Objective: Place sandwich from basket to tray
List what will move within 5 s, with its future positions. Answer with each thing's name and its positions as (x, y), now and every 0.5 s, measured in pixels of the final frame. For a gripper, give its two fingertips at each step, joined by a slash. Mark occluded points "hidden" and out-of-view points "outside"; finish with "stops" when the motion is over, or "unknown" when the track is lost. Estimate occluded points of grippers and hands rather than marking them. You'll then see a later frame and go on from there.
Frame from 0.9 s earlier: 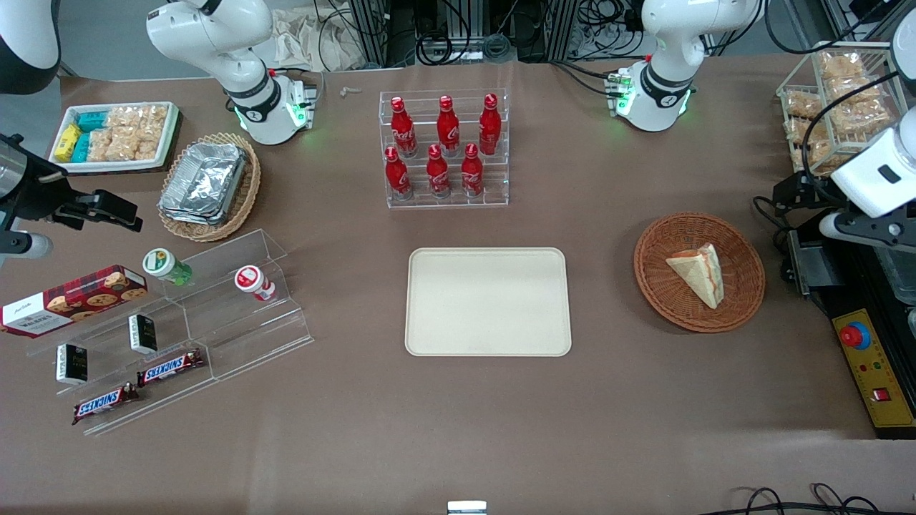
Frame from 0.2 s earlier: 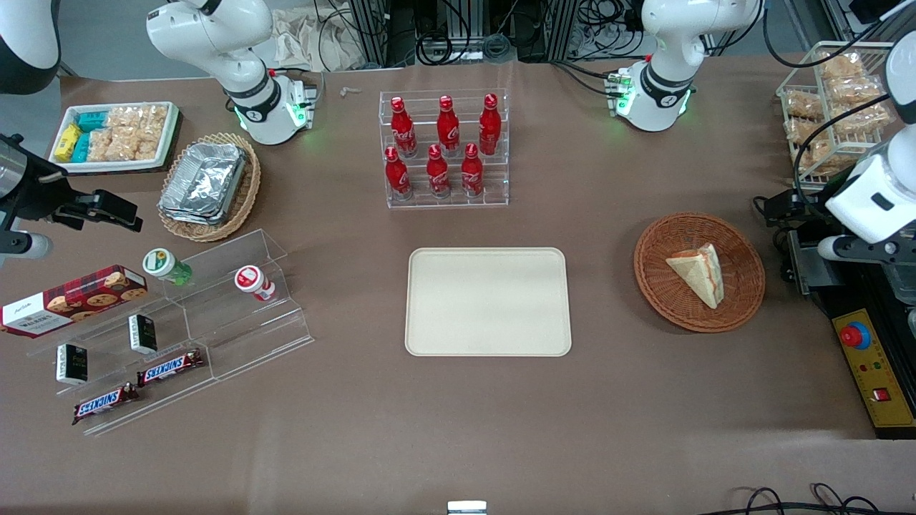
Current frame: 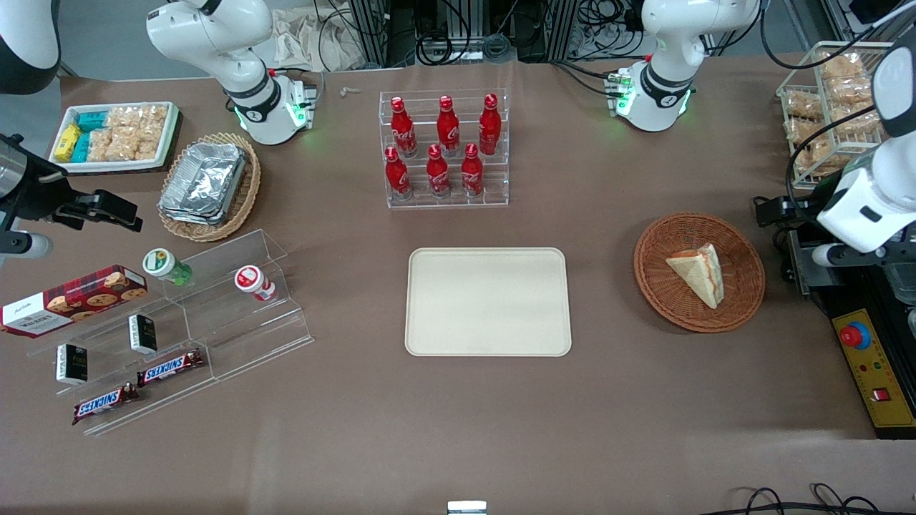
triangular sandwich: (698, 273) (698, 273) (698, 273) (698, 273) (698, 273) (698, 273) (701, 274) (713, 272) (732, 266) (681, 267) (611, 277)
gripper: (760, 222)/(817, 219) (753, 237)/(797, 220) (733, 241)/(769, 219) (712, 256)/(741, 231) (700, 262)/(726, 237) (693, 262)/(718, 238) (689, 267)/(709, 247) (698, 268)/(707, 258) (719, 258)/(726, 252) (714, 233)/(724, 228) (597, 257)/(607, 256)

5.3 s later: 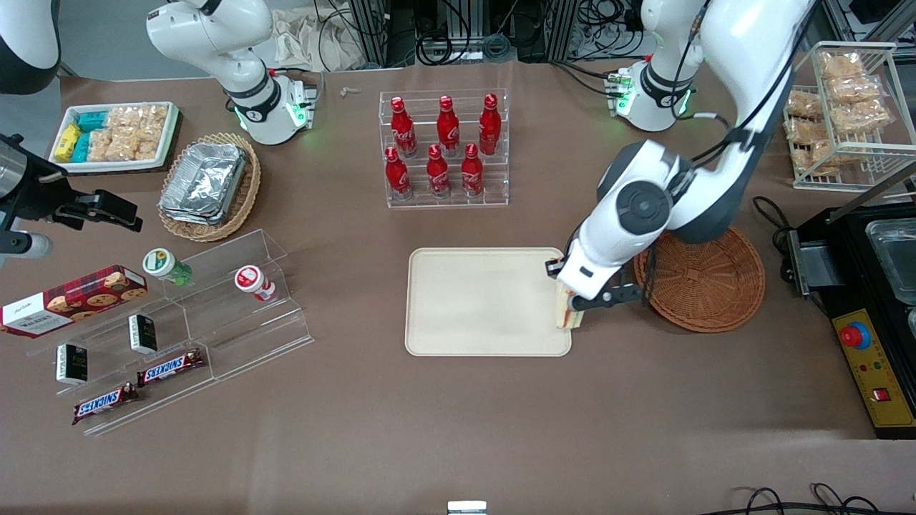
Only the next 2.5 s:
triangular sandwich: (570, 298) (559, 316) (551, 316) stops
gripper: (564, 277)/(573, 275) (555, 295)/(563, 294) (546, 294)/(554, 293) (543, 300)/(565, 295) (534, 305)/(572, 296) (557, 305)/(599, 294)

